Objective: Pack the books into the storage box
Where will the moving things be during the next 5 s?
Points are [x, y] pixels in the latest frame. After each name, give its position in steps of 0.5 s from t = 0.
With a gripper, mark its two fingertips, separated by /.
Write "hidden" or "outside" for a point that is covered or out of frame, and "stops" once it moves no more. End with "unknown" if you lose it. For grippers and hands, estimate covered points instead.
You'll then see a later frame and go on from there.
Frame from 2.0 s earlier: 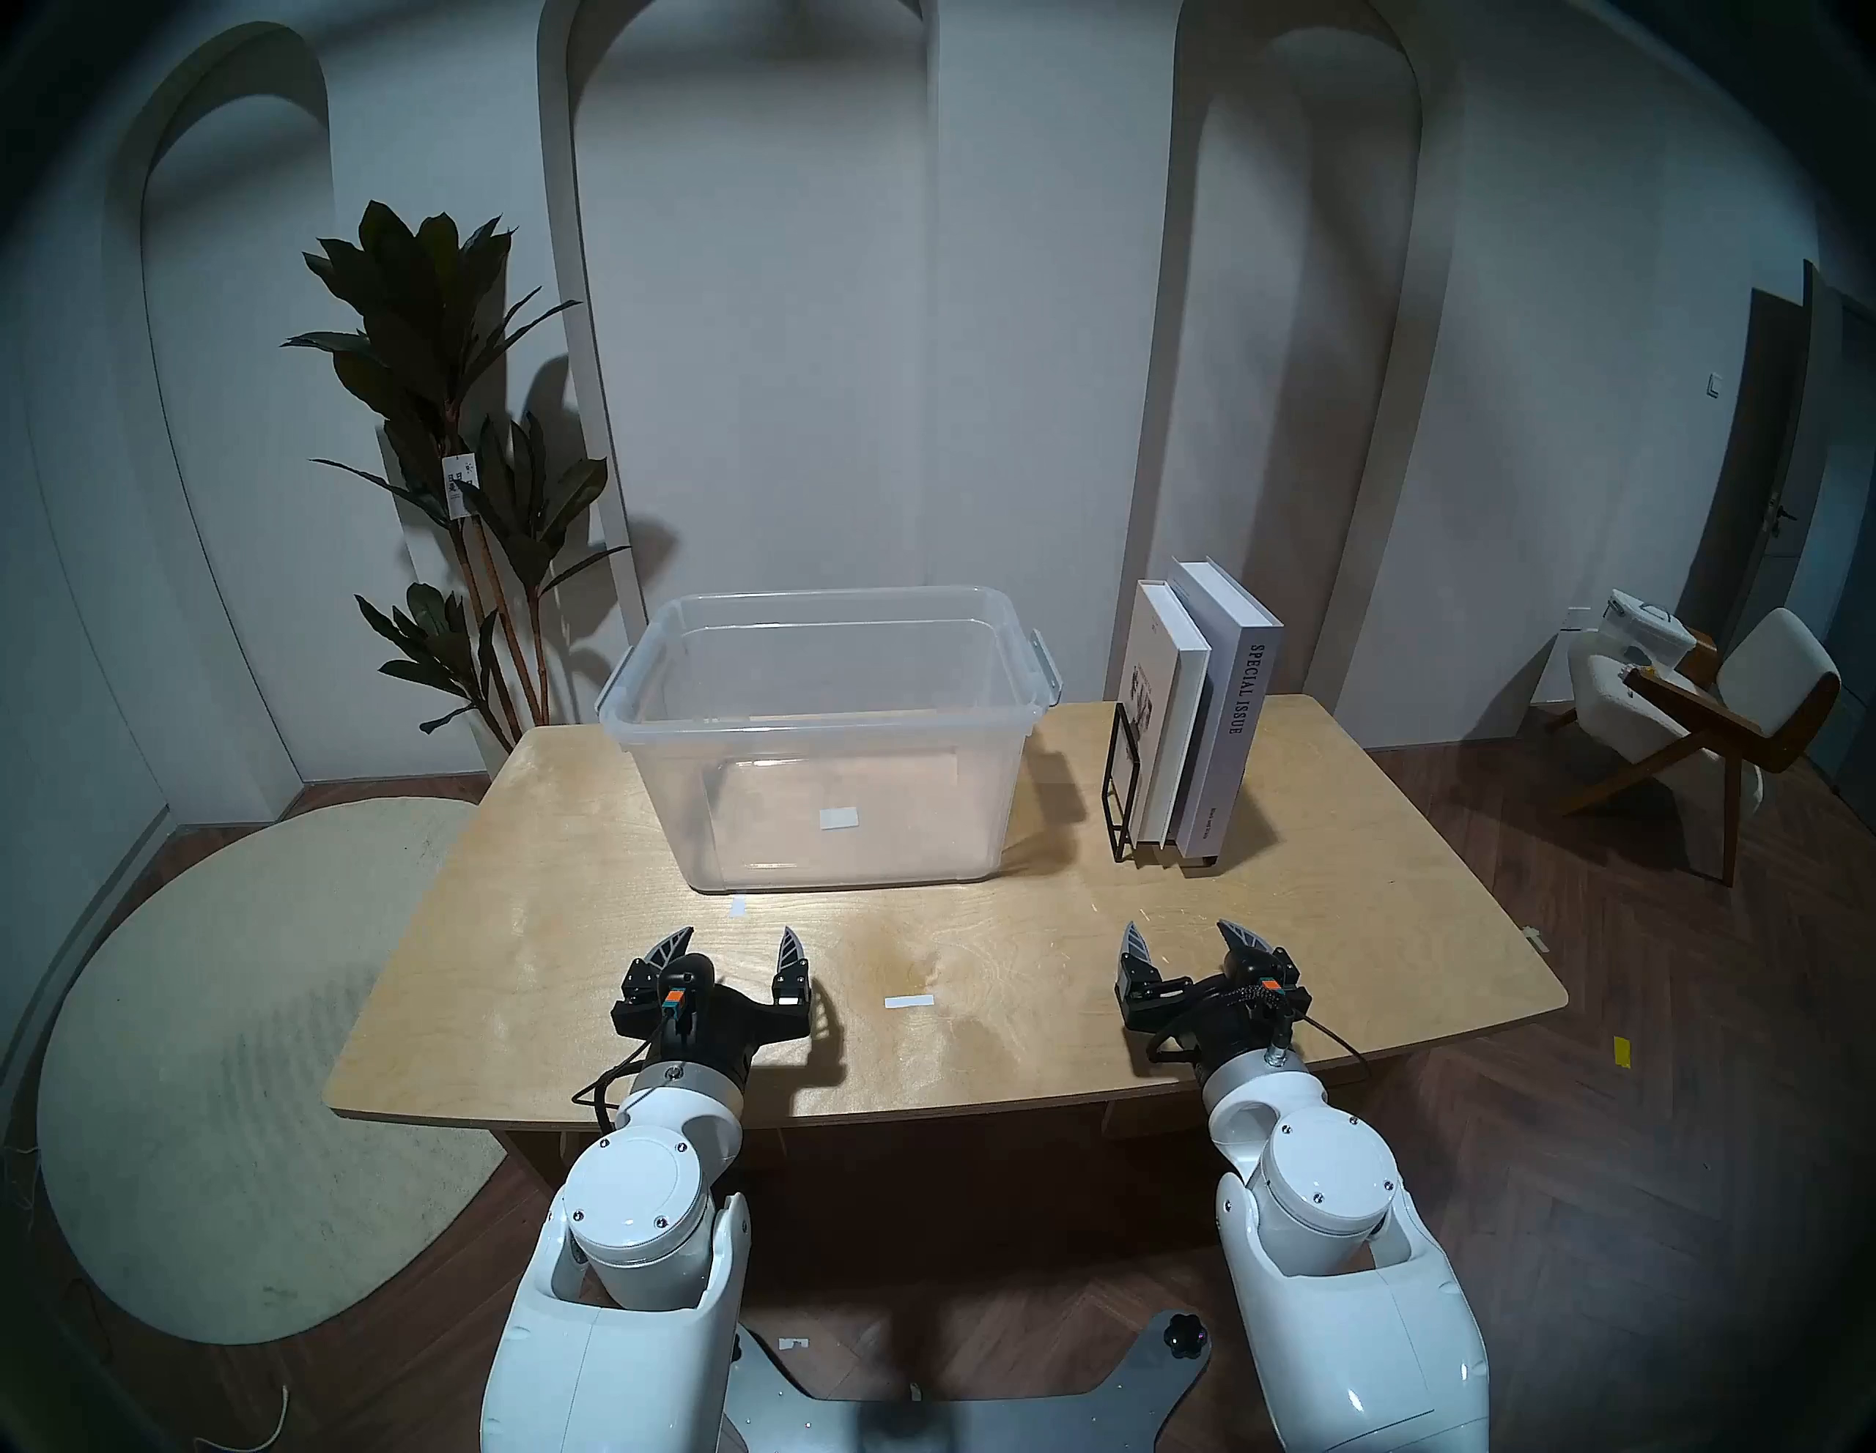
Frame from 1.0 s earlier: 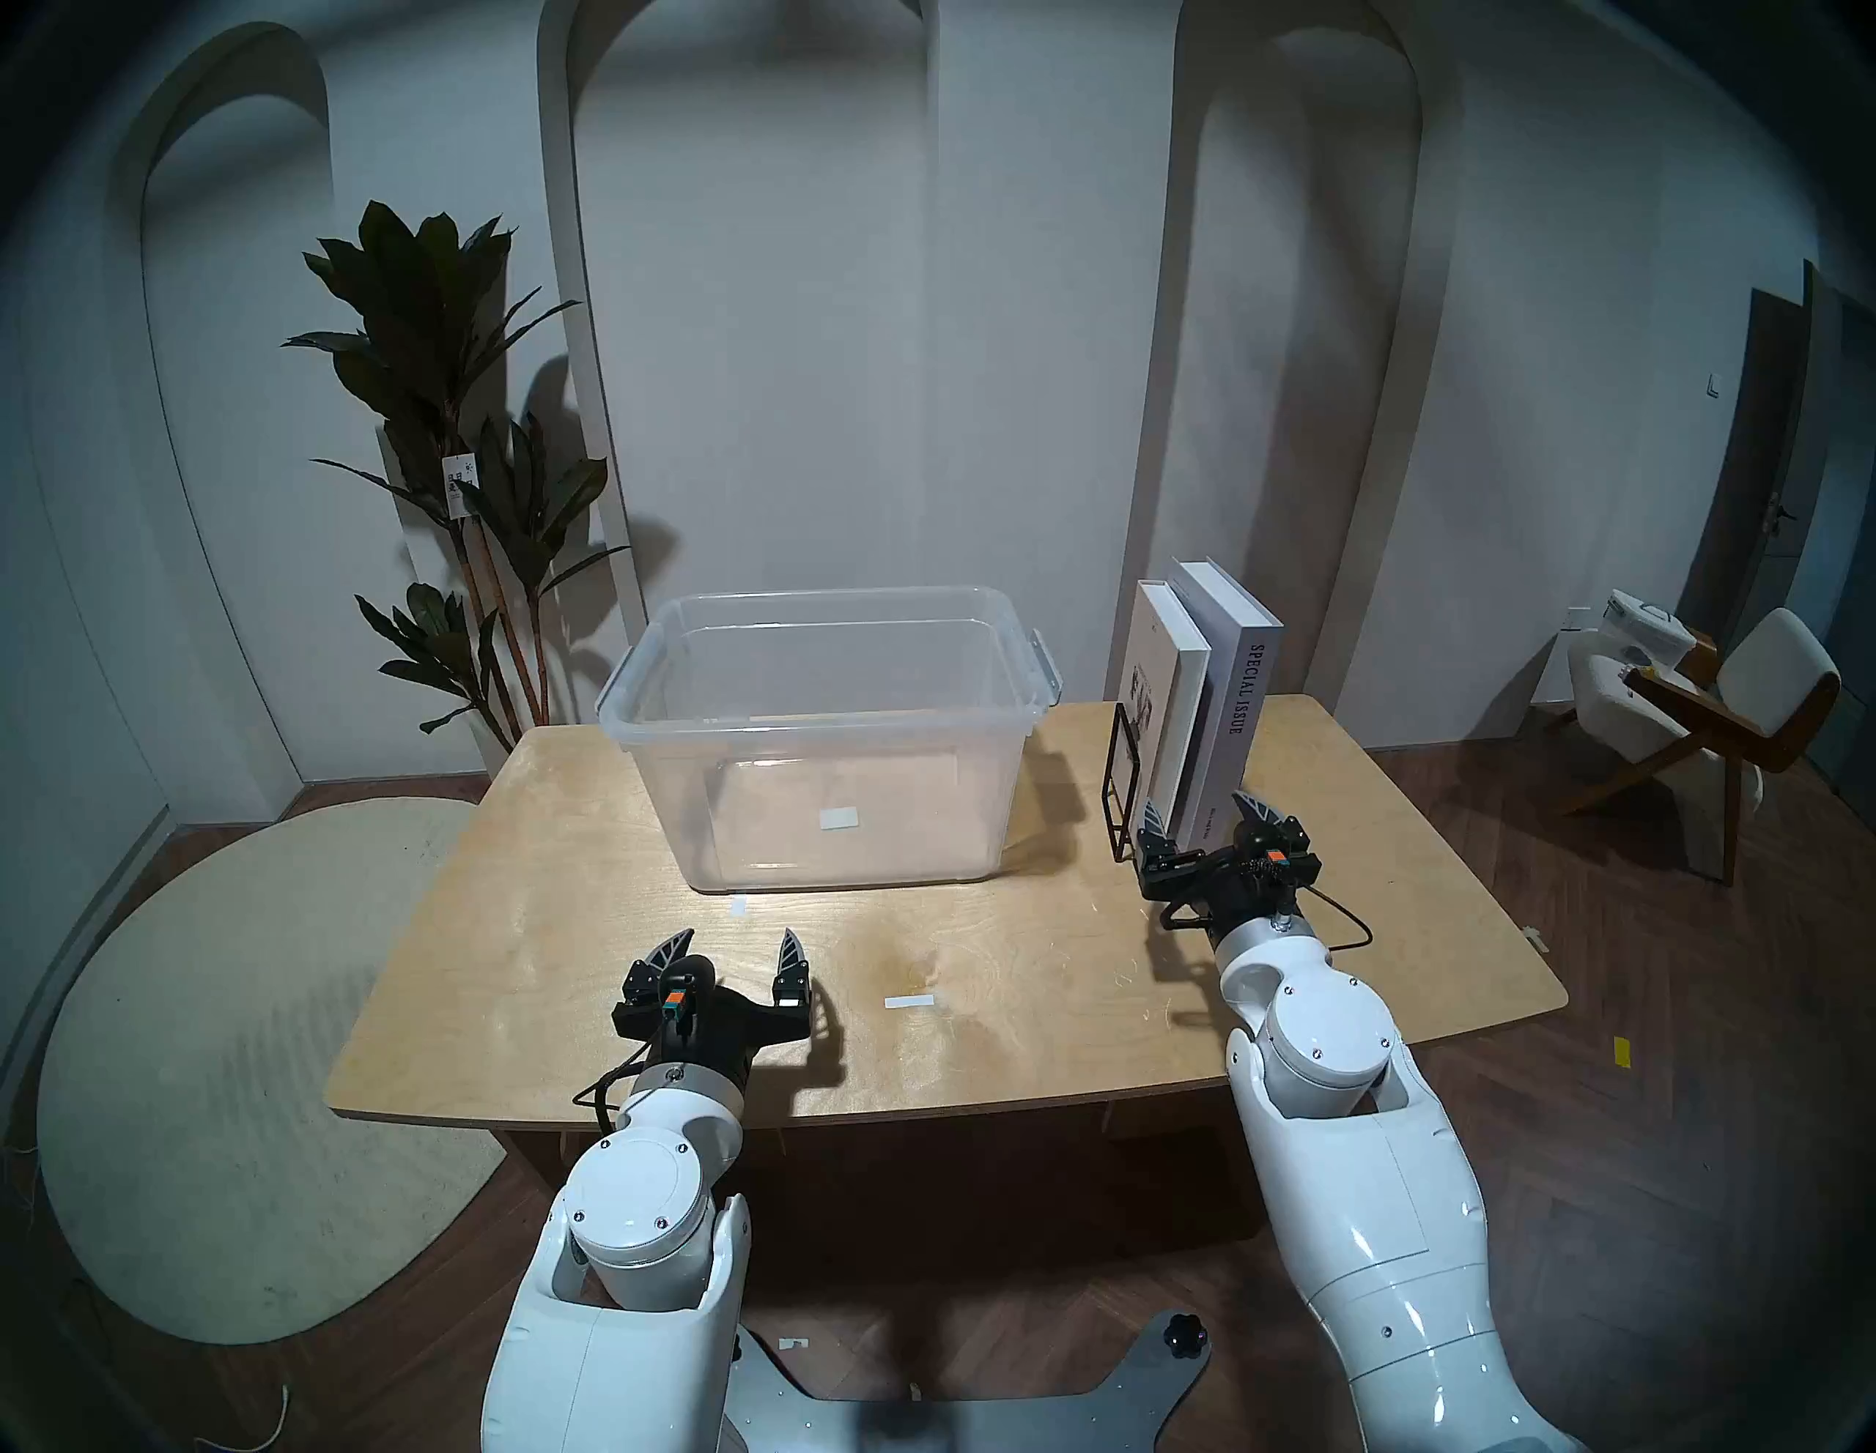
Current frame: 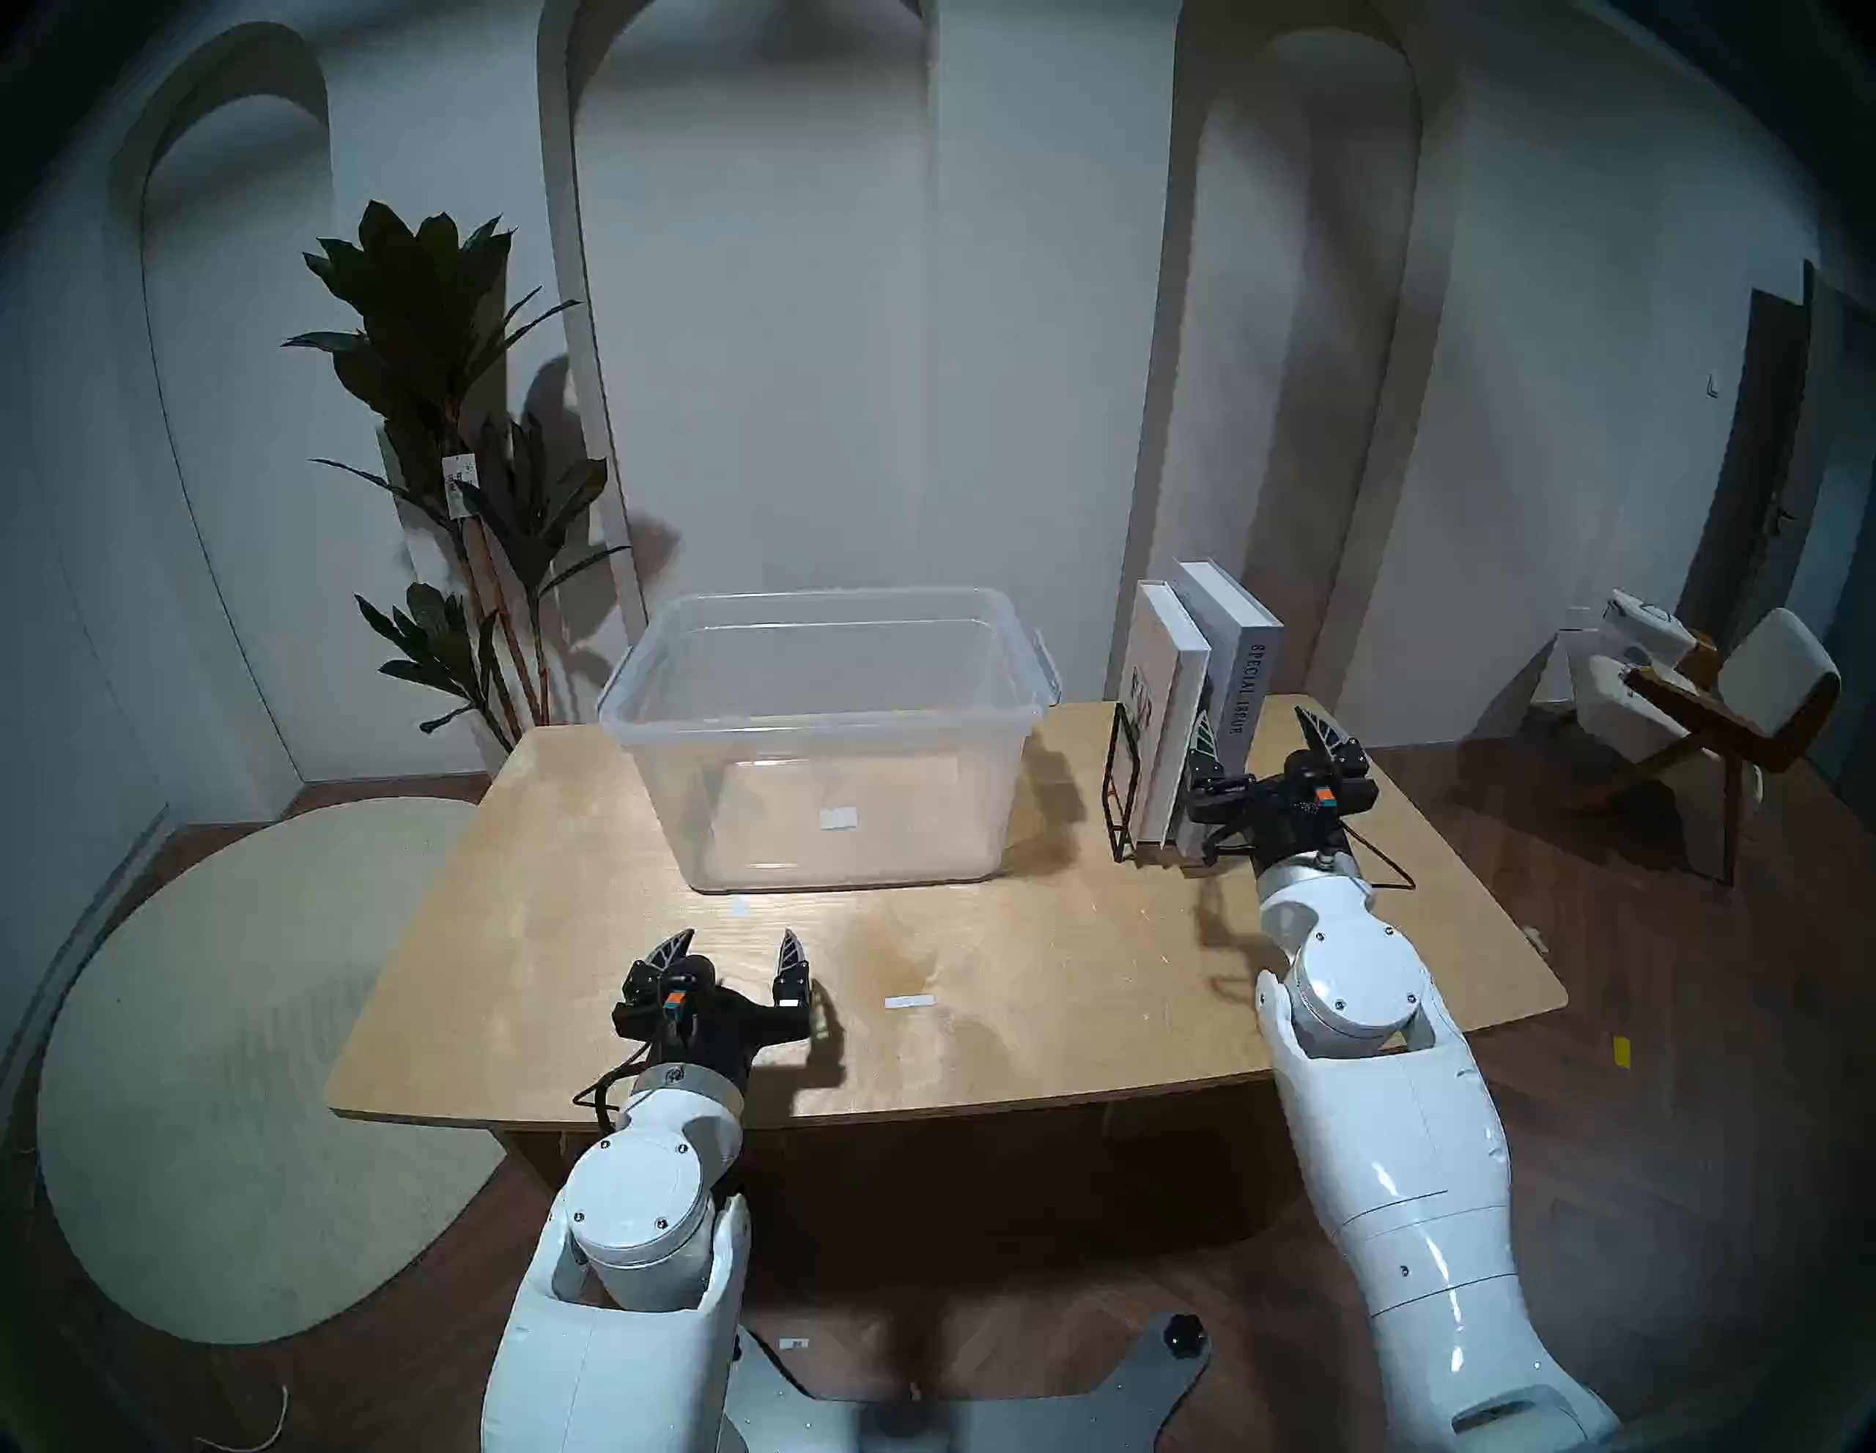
gray book: [1211, 706] [1211, 706] [1211, 706] [1211, 706] [1211, 706] [1216, 701] [1241, 673] [1262, 574] [1205, 469] [1128, 366] [1017, 351]
robot's right gripper: [1280, 703]/[1193, 710] [1300, 689]/[1214, 695] [1283, 698]/[1202, 710] [1283, 687]/[1202, 700] [1278, 683]/[1199, 697] [1257, 693]/[1180, 705] [1253, 675]/[1222, 677] [1275, 588]/[1244, 589] [1275, 455]/[1240, 458] [1230, 330]/[1188, 338] [1056, 355]/[1021, 379]

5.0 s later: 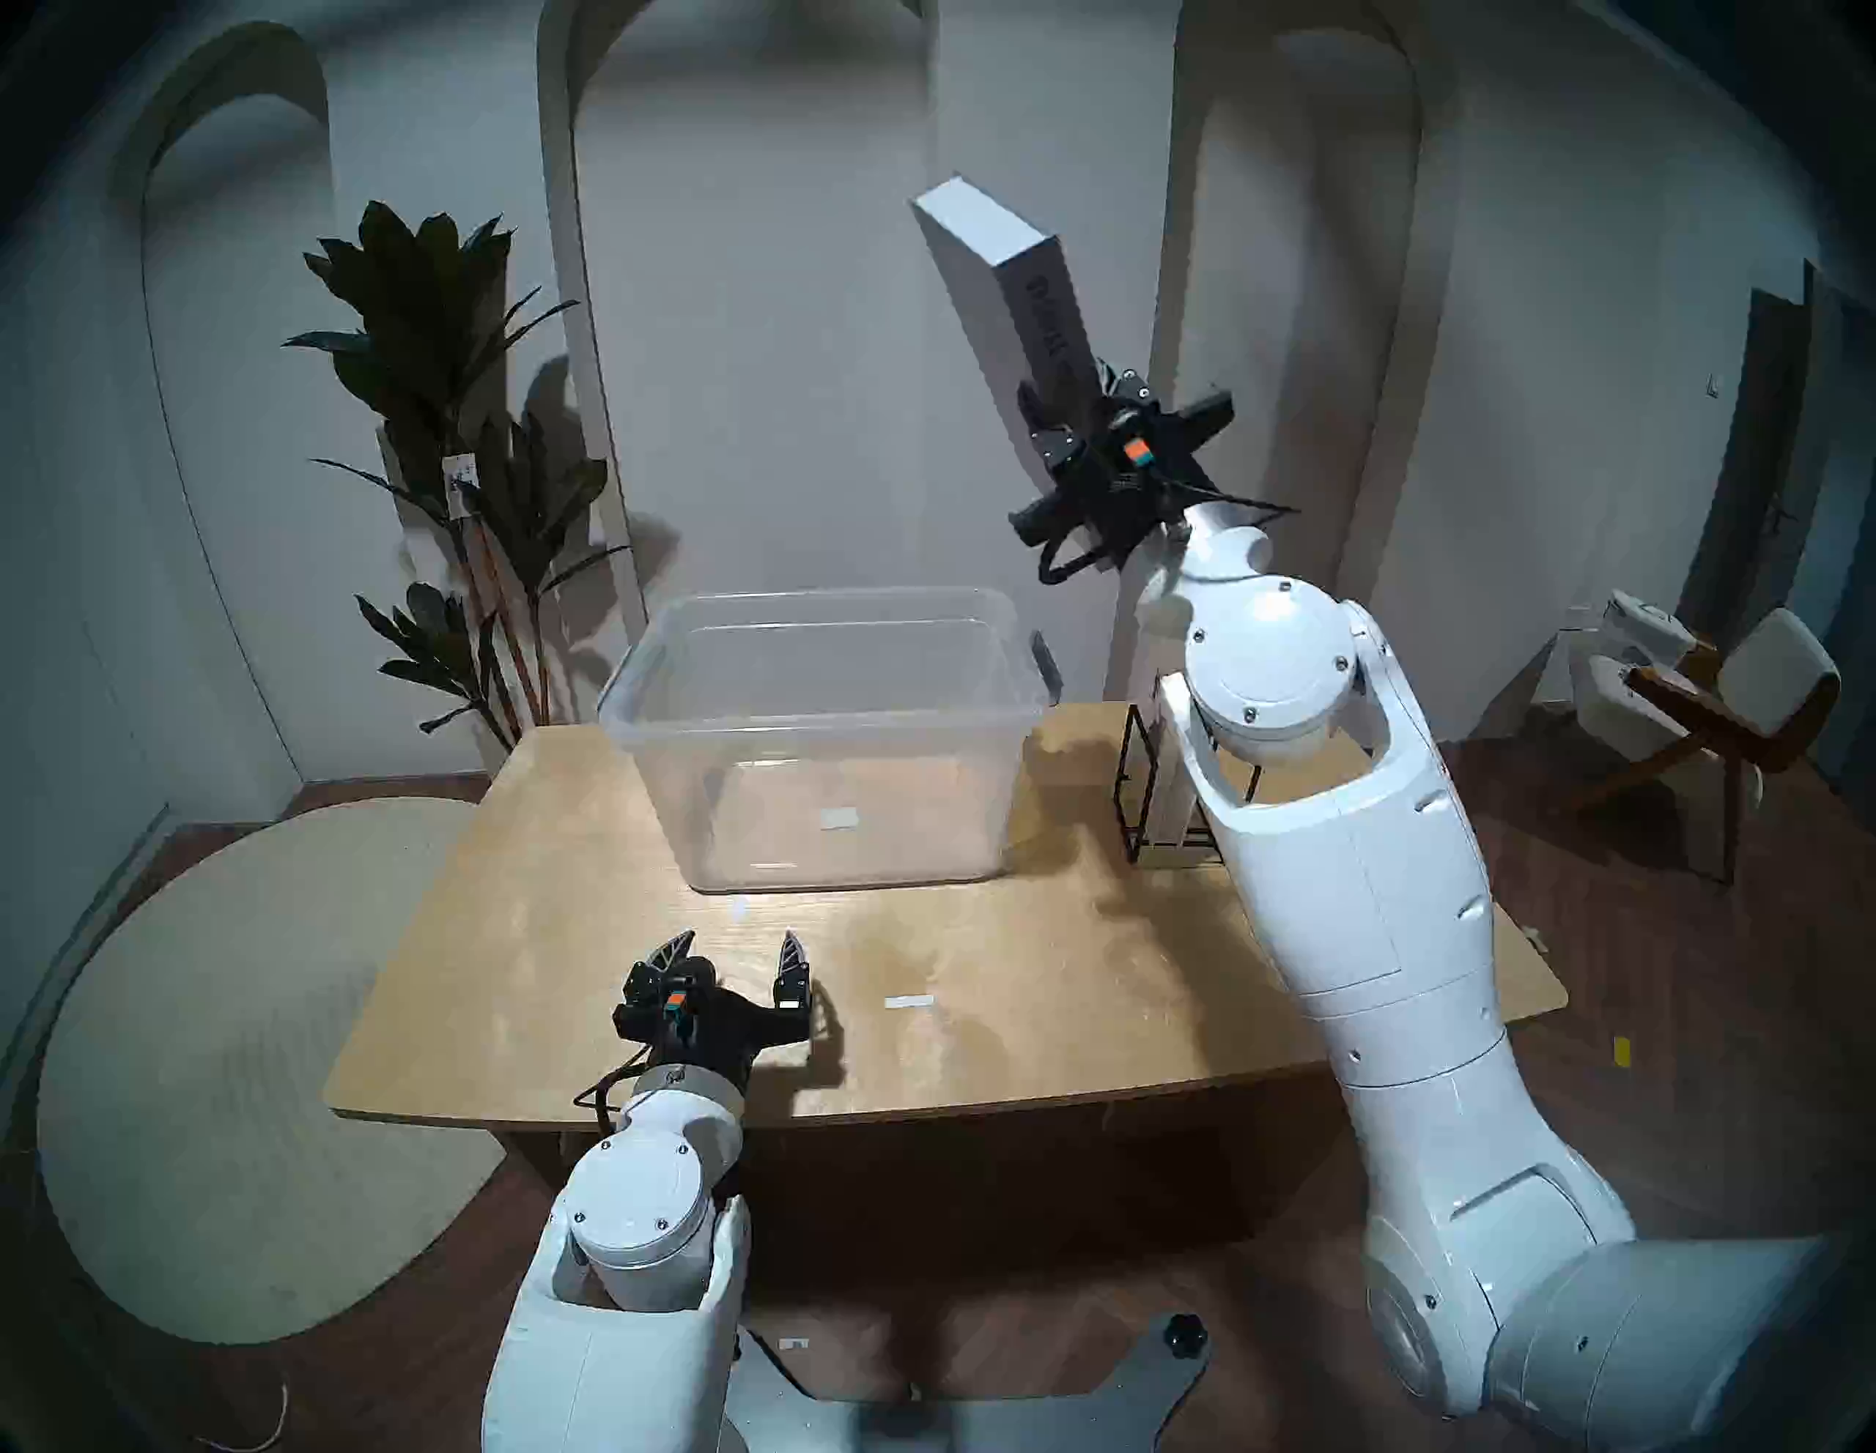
gray book: [1017, 351] [941, 442] [888, 497] [865, 525] [855, 548] [855, 576] [846, 636] [835, 746] [835, 765] stops
robot's right gripper: [1056, 355]/[1021, 379] [967, 449]/[943, 476] [884, 494]/[866, 523] [852, 517]/[837, 547] [835, 531]/[821, 560] [846, 559]/[833, 588] [834, 601]/[823, 629] [838, 466]/[786, 546] [902, 389]/[829, 463] [1110, 320]/[1015, 374] [1367, 333]/[1255, 363]

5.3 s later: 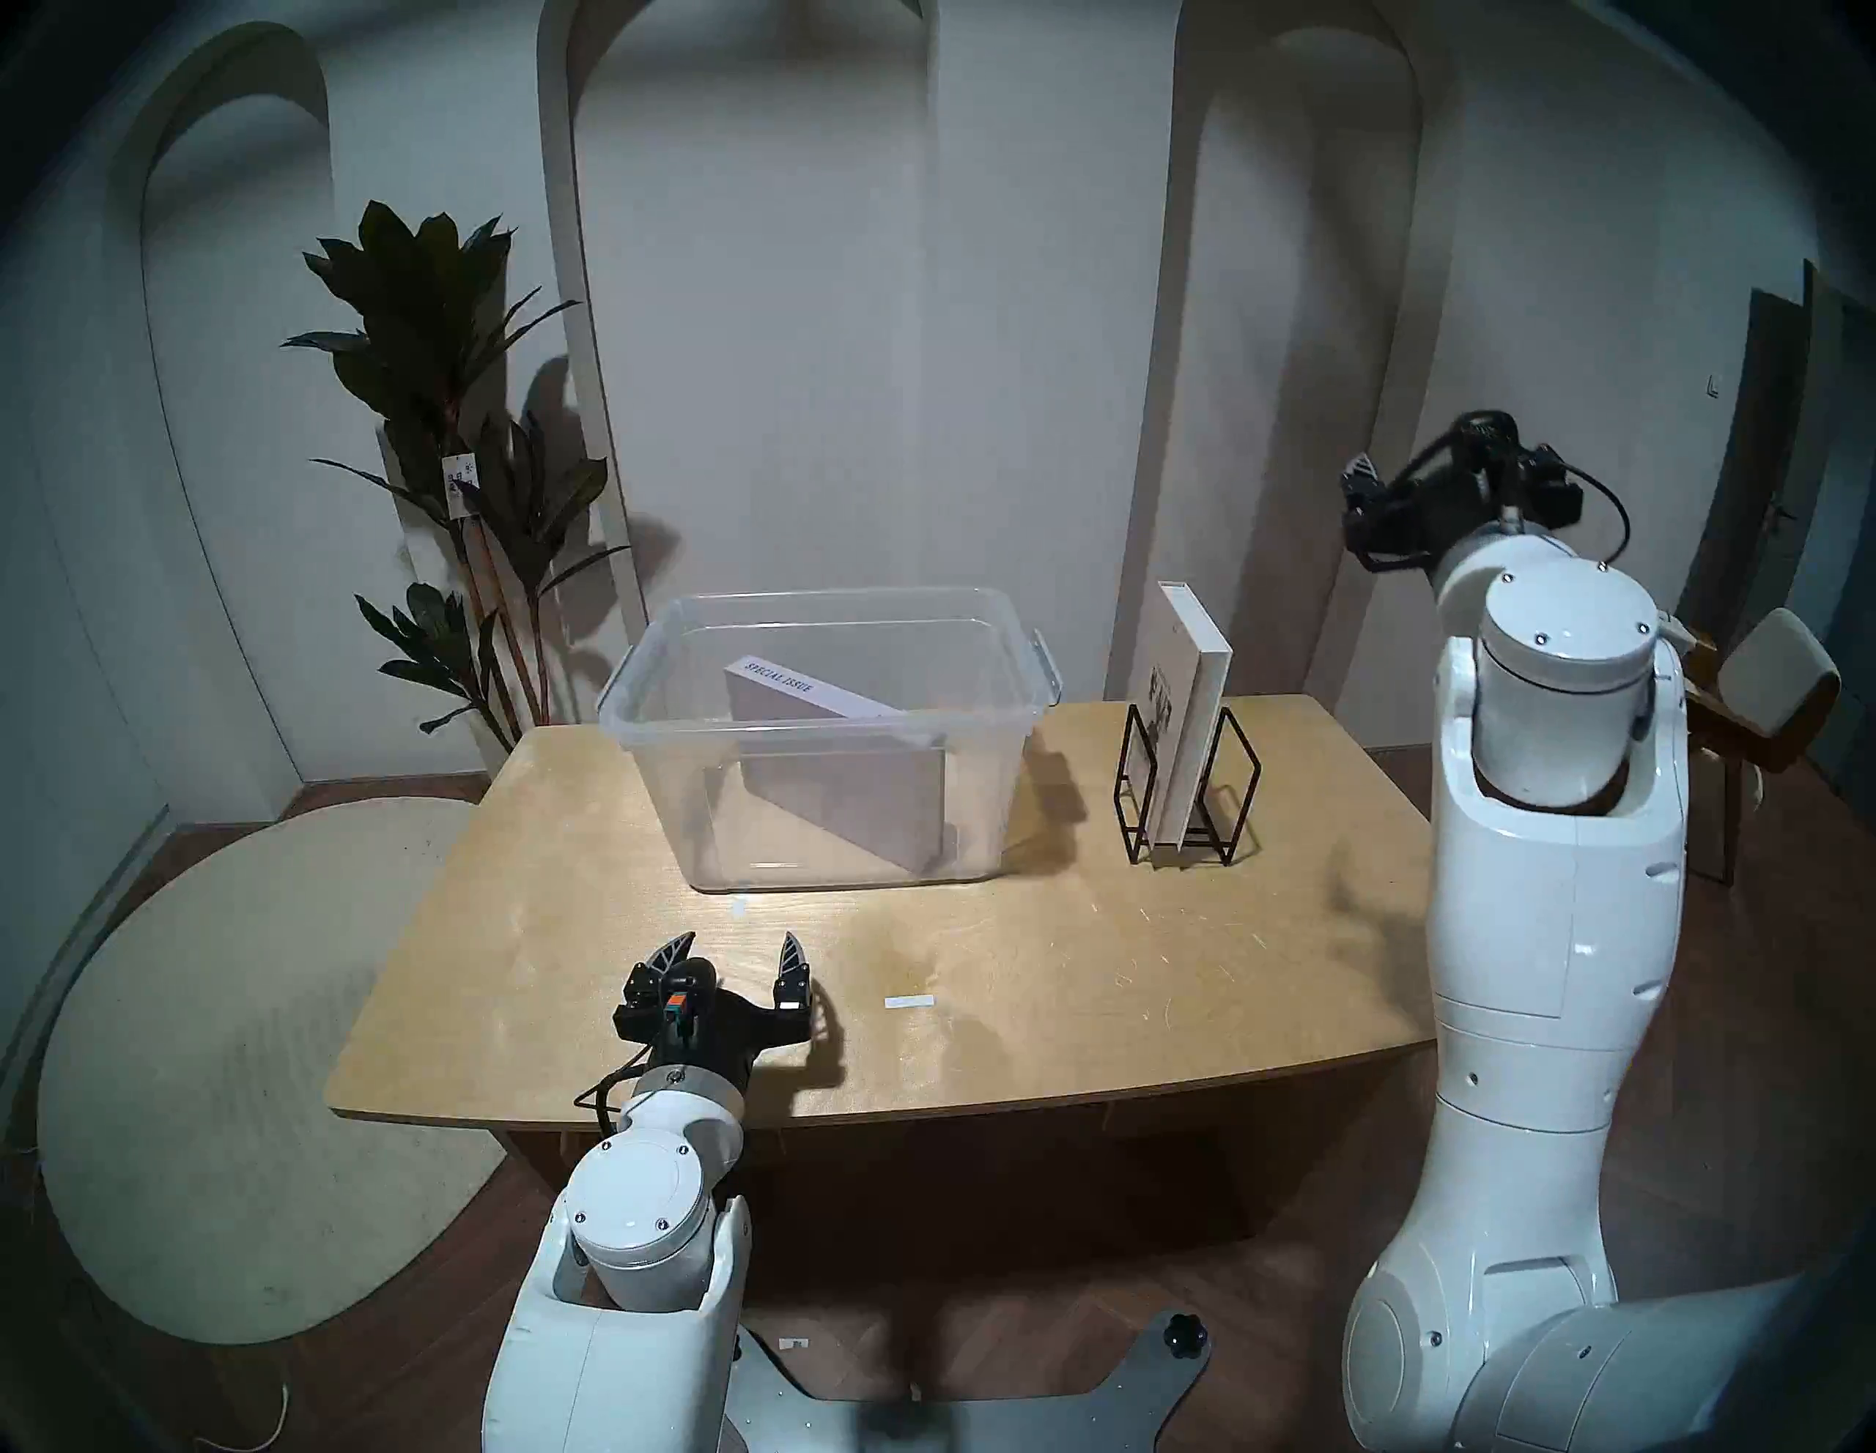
robot's left gripper: [687, 940]/[777, 939] [687, 940]/[777, 939] [687, 941]/[777, 940] [784, 915]/[872, 925] [904, 900]/[991, 926] [1001, 883]/[1088, 919] [1043, 843]/[1130, 880] [1062, 808]/[1151, 831] [1070, 810]/[1155, 819] [1079, 772]/[1163, 770] [1138, 733]/[1225, 733]
robot's right gripper: [1465, 437]/[1356, 454] [1554, 617]/[1452, 619] [1538, 710]/[1456, 702] [1542, 760]/[1477, 747] [1492, 767]/[1438, 751] [1496, 777]/[1447, 764] [1487, 787]/[1443, 786] [1475, 794]/[1435, 801] stops

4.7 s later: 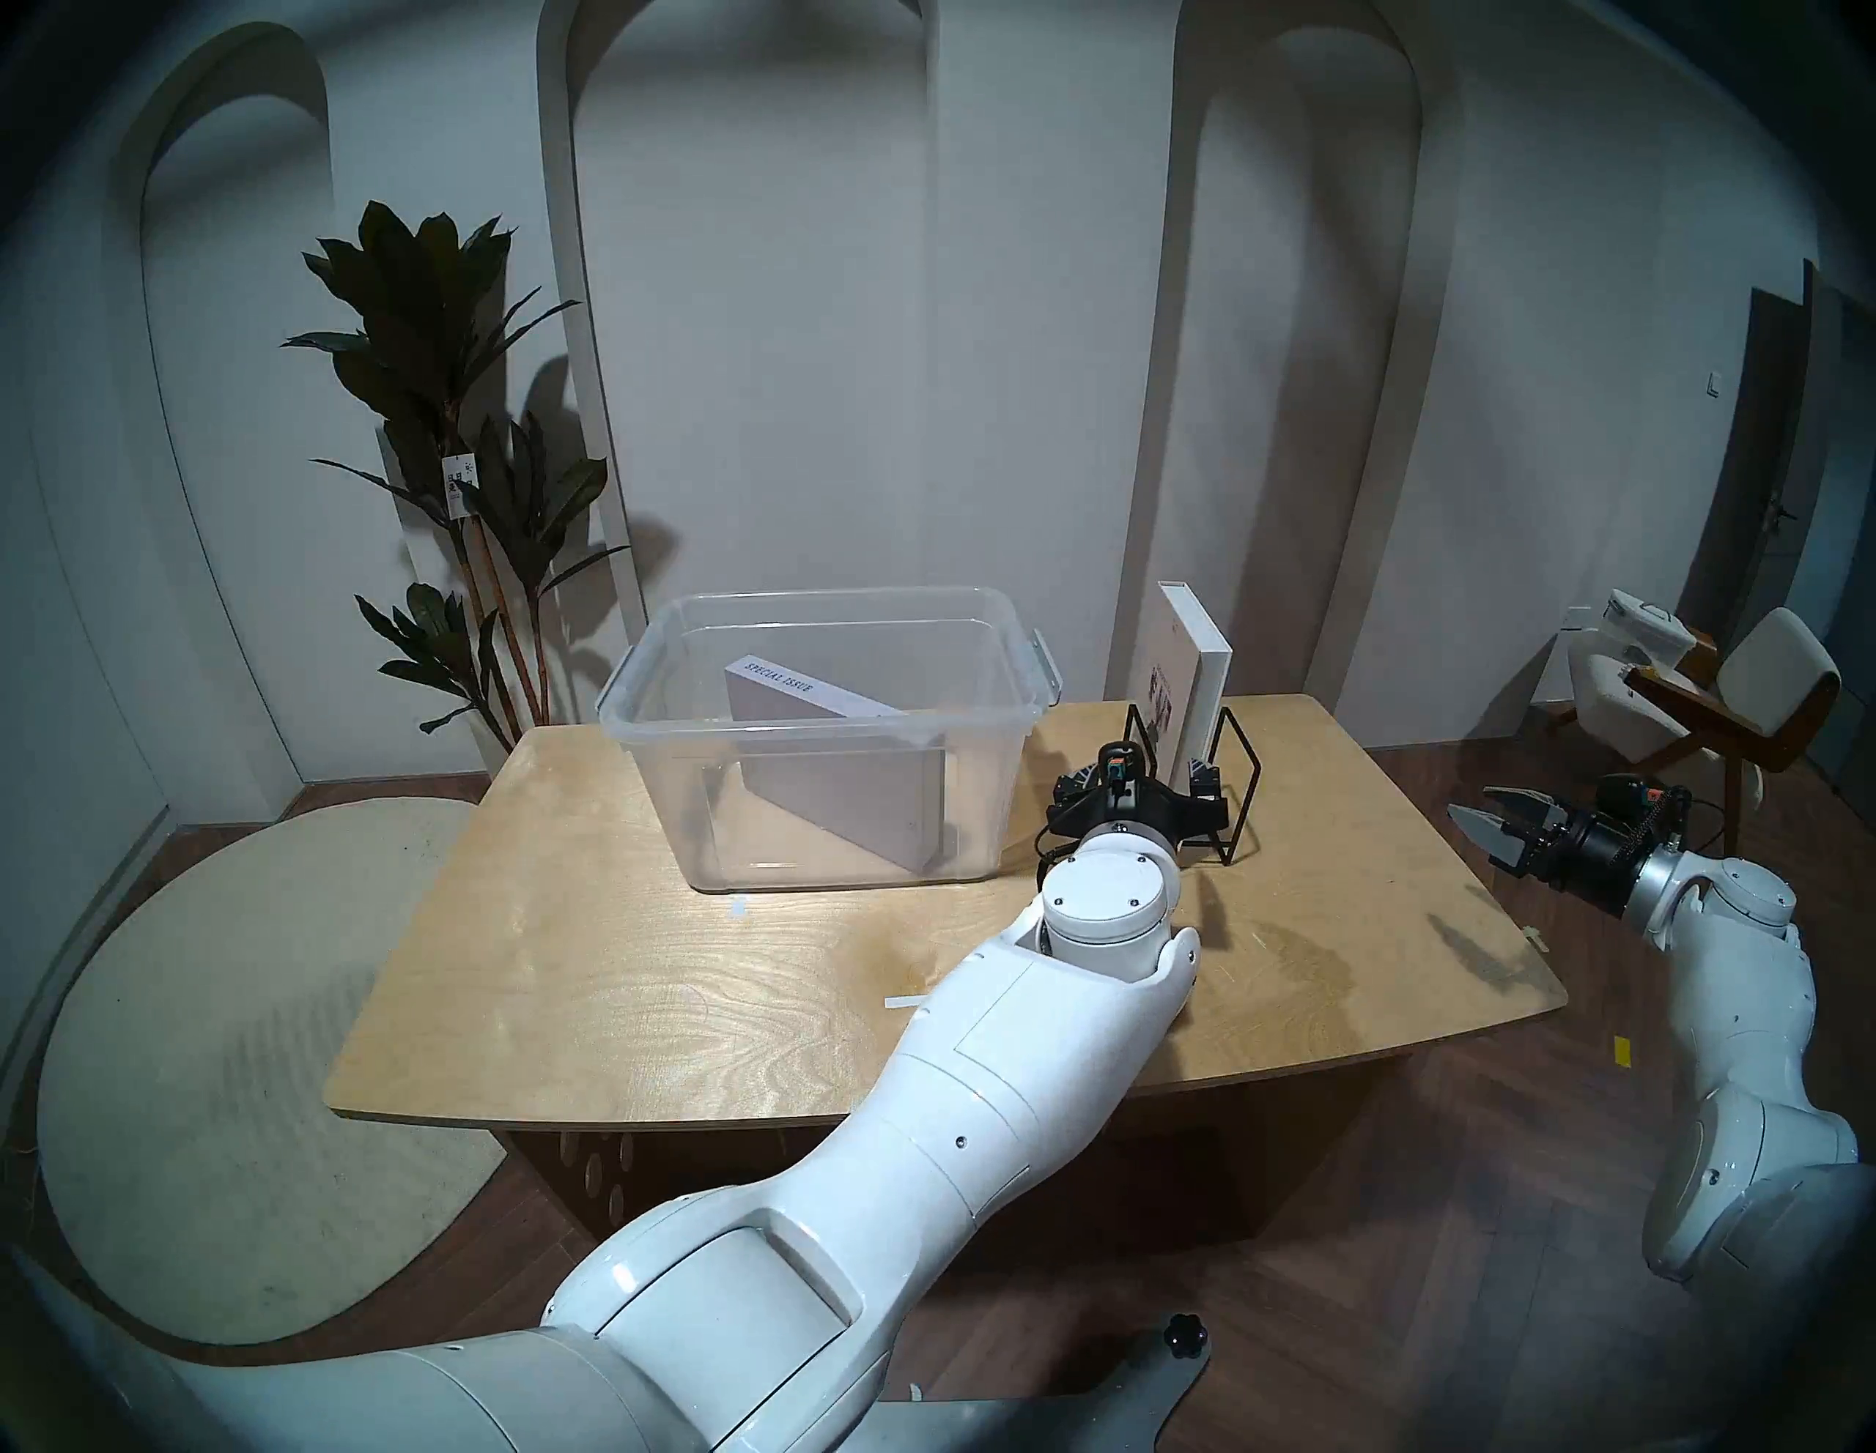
white book: [1178, 712] [1178, 712] [1178, 711] [1175, 707] [1165, 700] [1190, 638] [1246, 526] [1301, 414] [1167, 392] [1050, 383] [1004, 339]
robot's left gripper: [1093, 766]/[1176, 761] [1163, 716]/[1252, 724] [1141, 738]/[1223, 755] [1152, 717]/[1235, 729] [1116, 689]/[1198, 697] [1146, 674]/[1182, 680] [1219, 591]/[1238, 597] [1302, 435]/[1323, 445] [1164, 422]/[1184, 432] [1052, 415]/[1071, 423] [1008, 369]/[1029, 376]

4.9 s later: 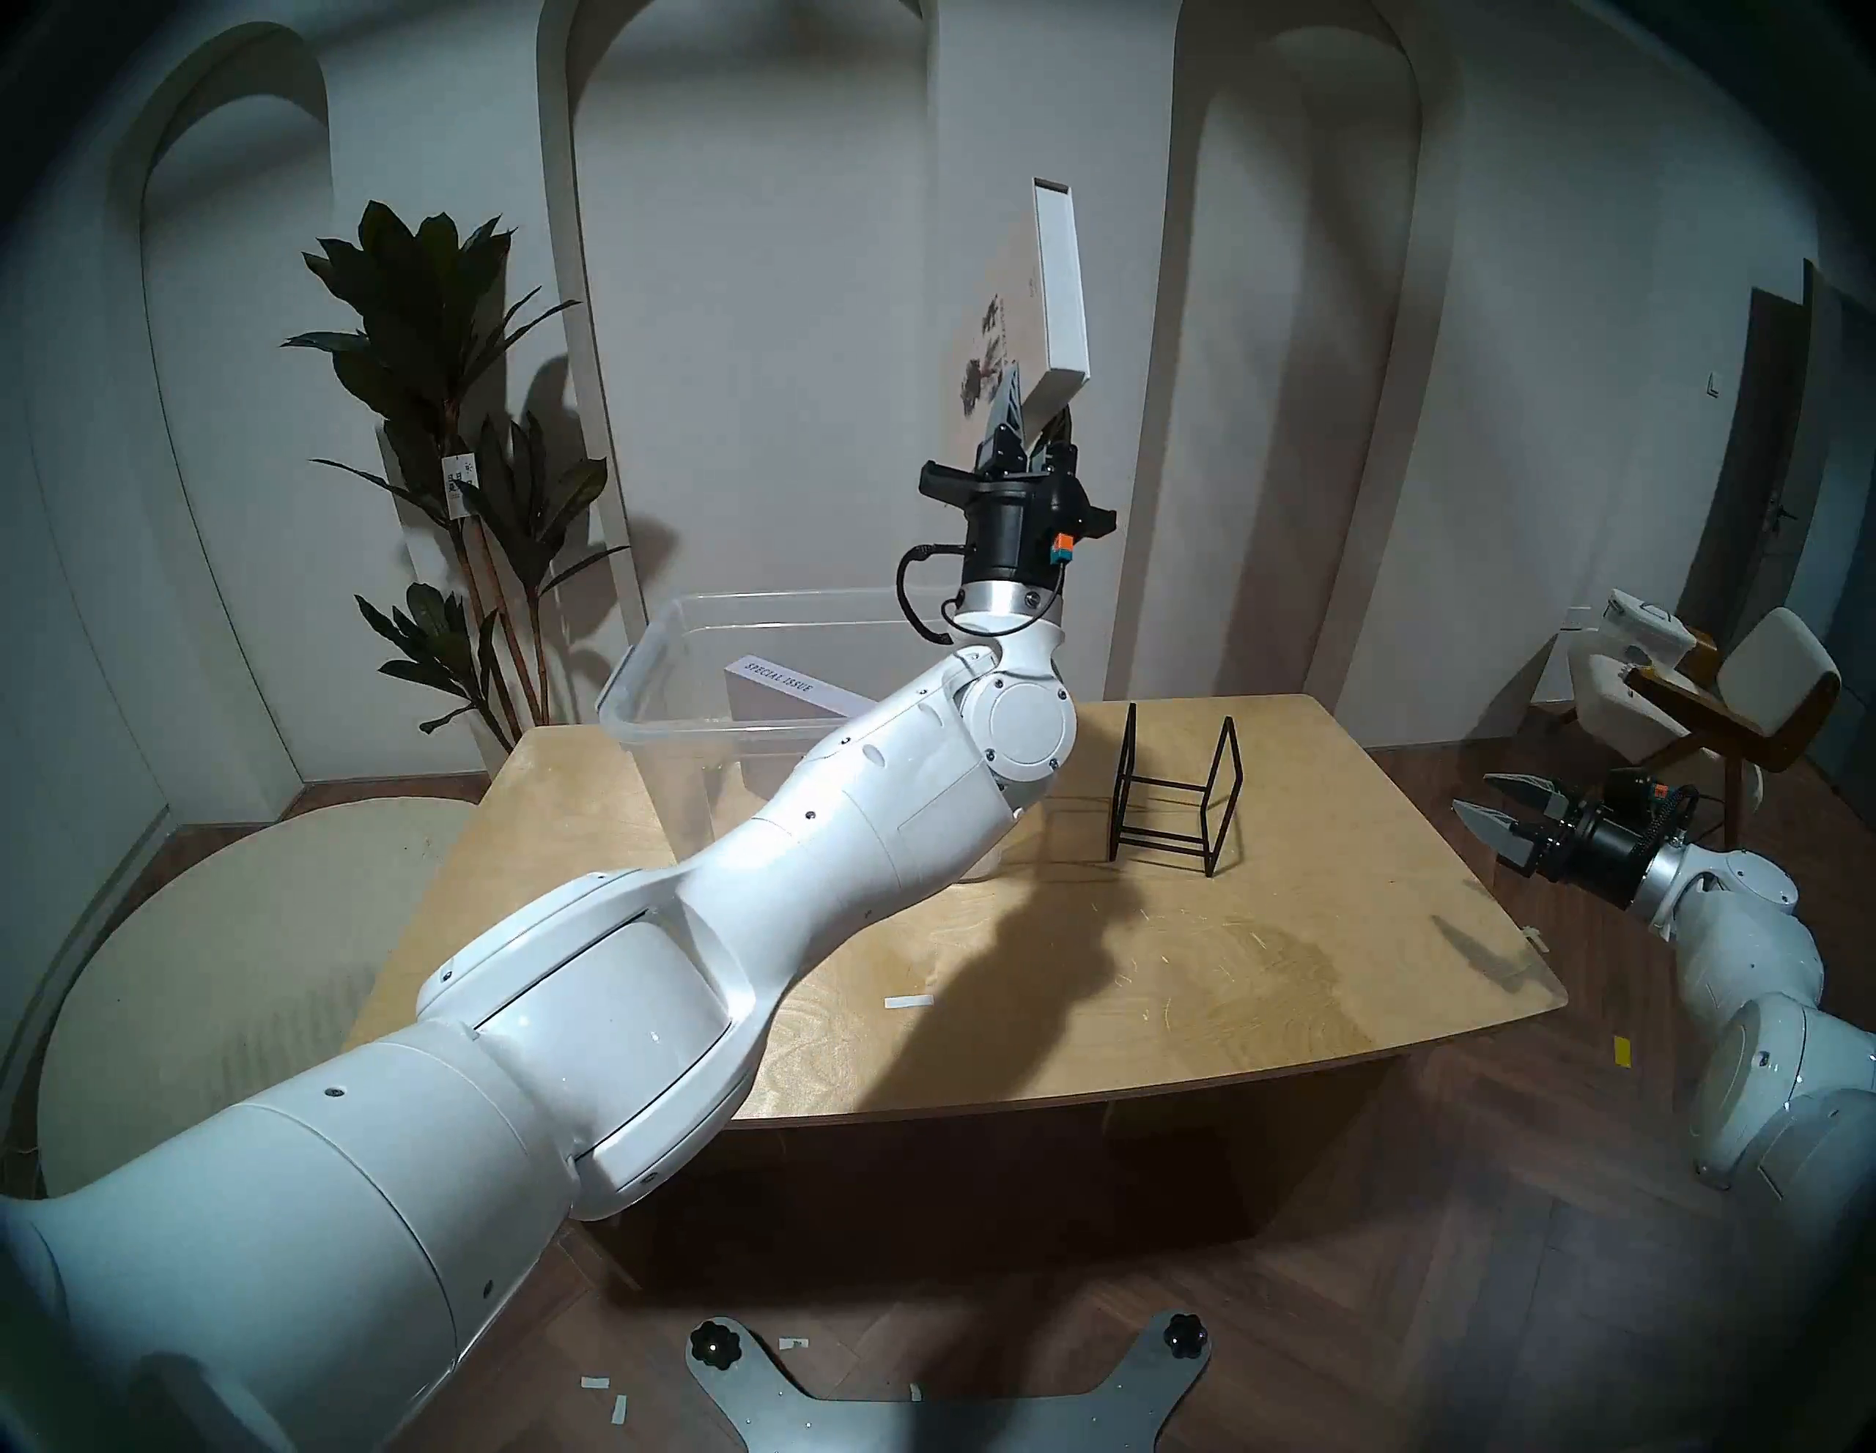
white book: [1014, 337] [940, 349] [865, 361] [821, 355] [756, 369] [777, 401] [815, 472] [827, 530] [850, 498] [862, 510] [871, 527]
robot's left gripper: [1014, 373]/[1035, 380] [919, 366]/[941, 370] [860, 396]/[883, 398] [822, 396]/[847, 395] [758, 413]/[784, 410] [763, 437]/[789, 436] [797, 474]/[821, 478] [819, 504]/[839, 509] [840, 462]/[861, 467] [853, 467]/[873, 471] [856, 488]/[875, 490]

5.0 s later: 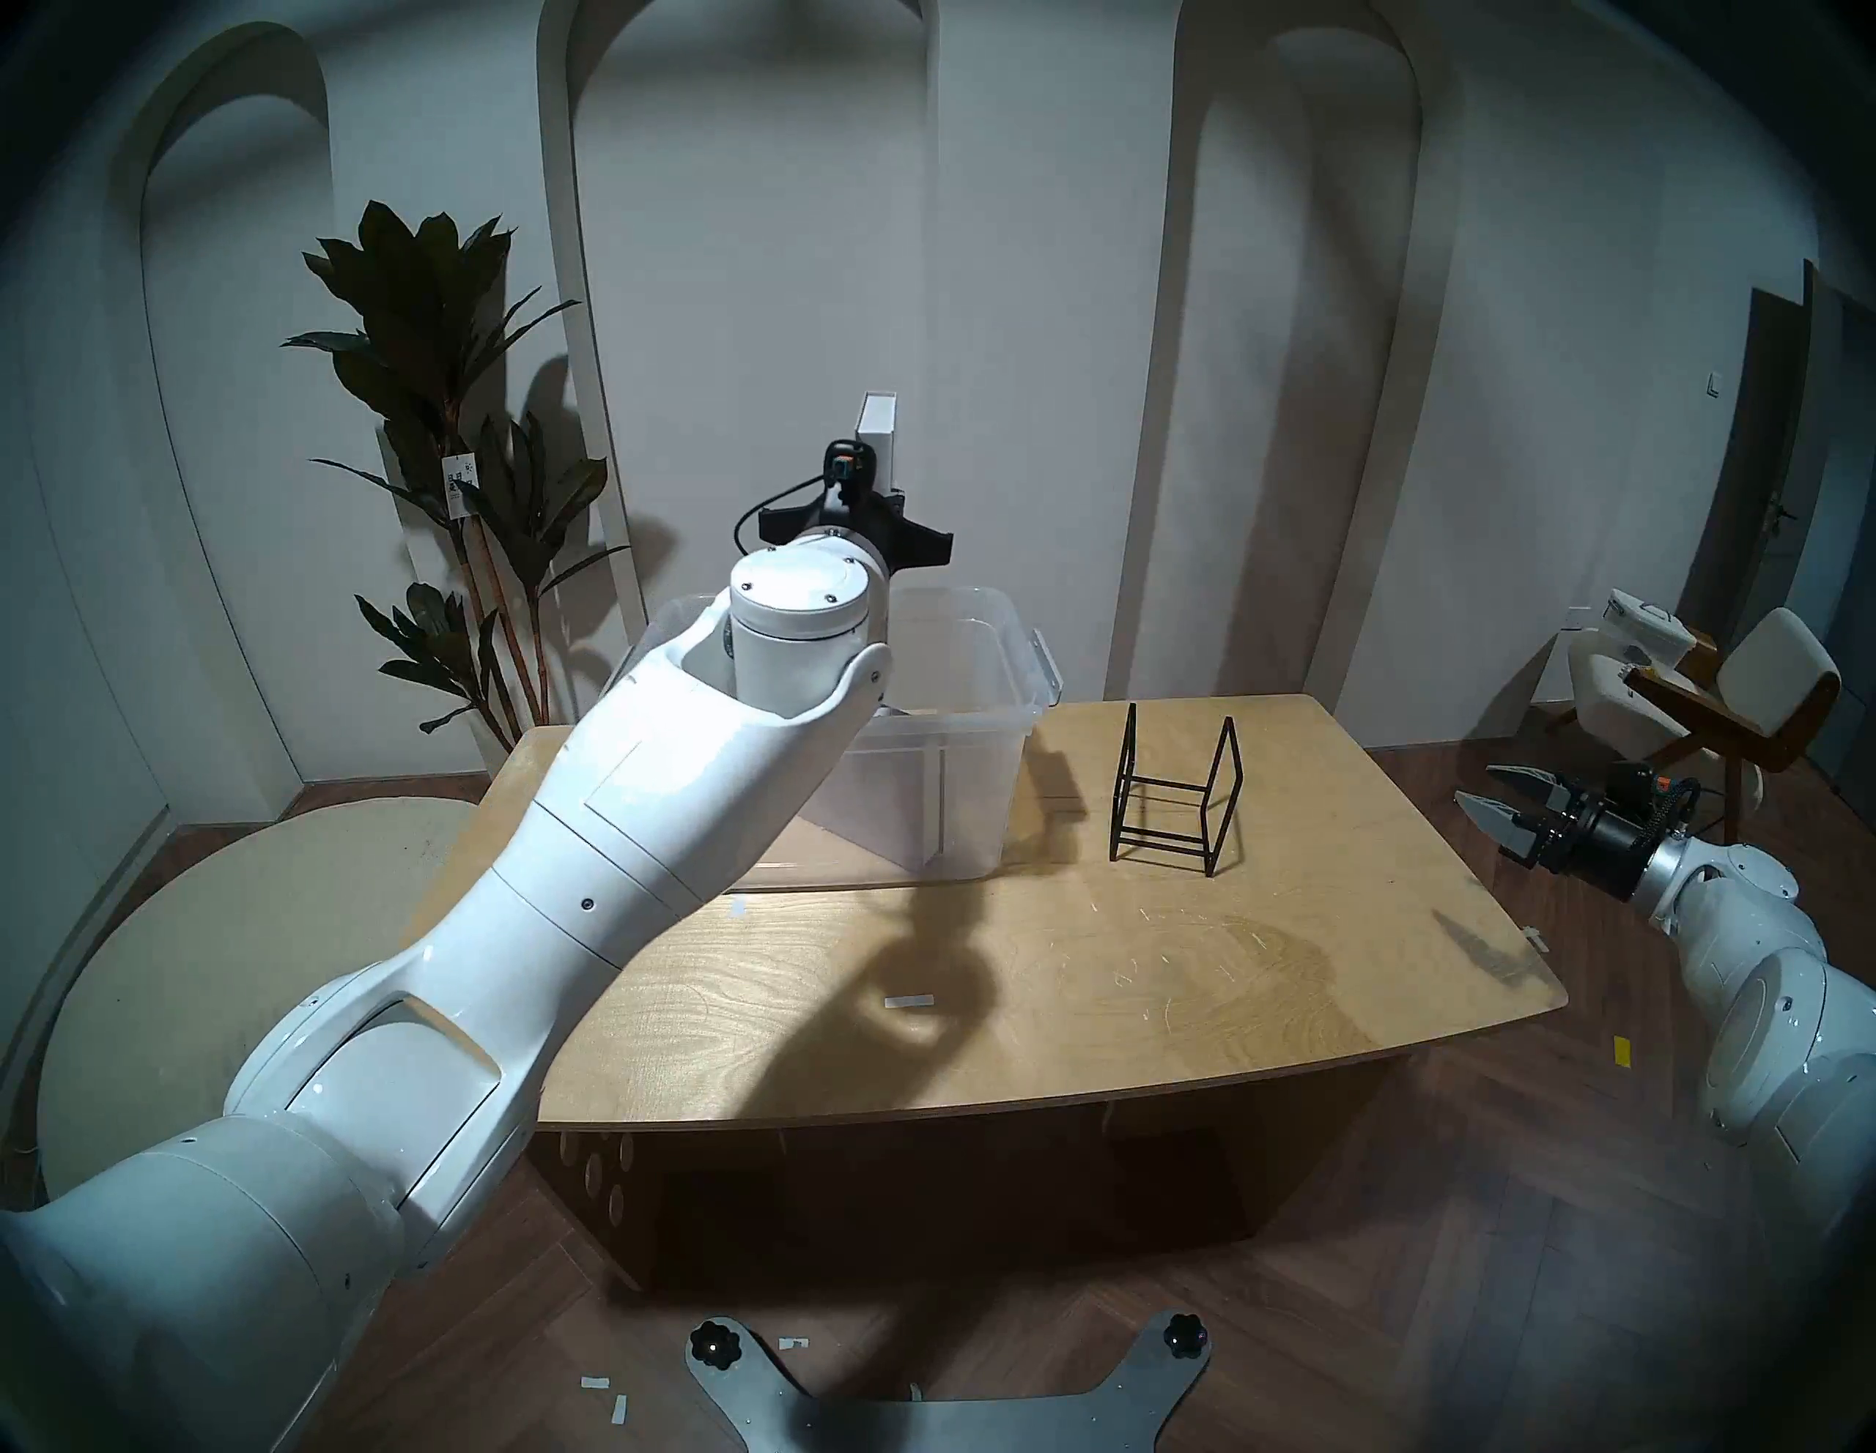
white book: [871, 527] [885, 545] [901, 563] [918, 566] [930, 600] [970, 729] stops
robot's left gripper: [856, 488]/[875, 490] [871, 503]/[891, 504] [887, 521]/[907, 522] [908, 521]/[928, 522] [919, 519]/[939, 520] [897, 478]/[992, 493] [824, 442]/[923, 473] [583, 430]/[690, 462] [473, 478]/[587, 512] [425, 511]/[539, 545] [406, 534]/[523, 561]
robot's right gripper: [1475, 765]/[1446, 790] [1476, 763]/[1447, 788] [1476, 764]/[1447, 788] [1476, 763]/[1447, 788] [1476, 763]/[1448, 788] [1477, 763]/[1448, 788] [1477, 762]/[1448, 787] [1455, 732]/[1428, 760] [1435, 634]/[1406, 664] [1425, 581]/[1398, 609] [1395, 586]/[1374, 612]

